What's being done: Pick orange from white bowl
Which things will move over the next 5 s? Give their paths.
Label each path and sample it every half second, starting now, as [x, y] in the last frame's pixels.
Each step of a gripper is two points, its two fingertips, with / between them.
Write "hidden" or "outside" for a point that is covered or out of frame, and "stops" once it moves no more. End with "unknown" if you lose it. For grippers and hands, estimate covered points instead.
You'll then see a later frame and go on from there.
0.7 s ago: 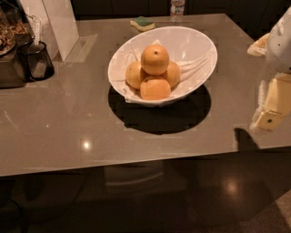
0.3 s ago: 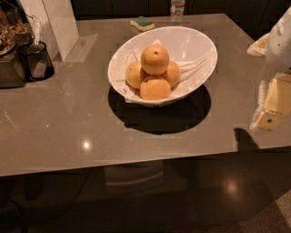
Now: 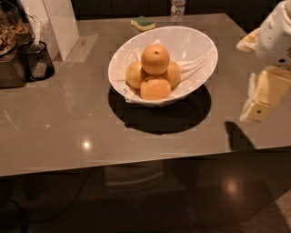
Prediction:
robot gripper: [245, 120]/[238, 46] [214, 97]/[202, 32] [194, 84]/[180, 23] [180, 78]/[166, 19] [163, 80]/[148, 29] [163, 80]/[149, 30] [160, 81]/[148, 34] [156, 79]/[148, 39] [151, 76]/[148, 44] [151, 73]/[148, 45] [152, 73]/[150, 44]

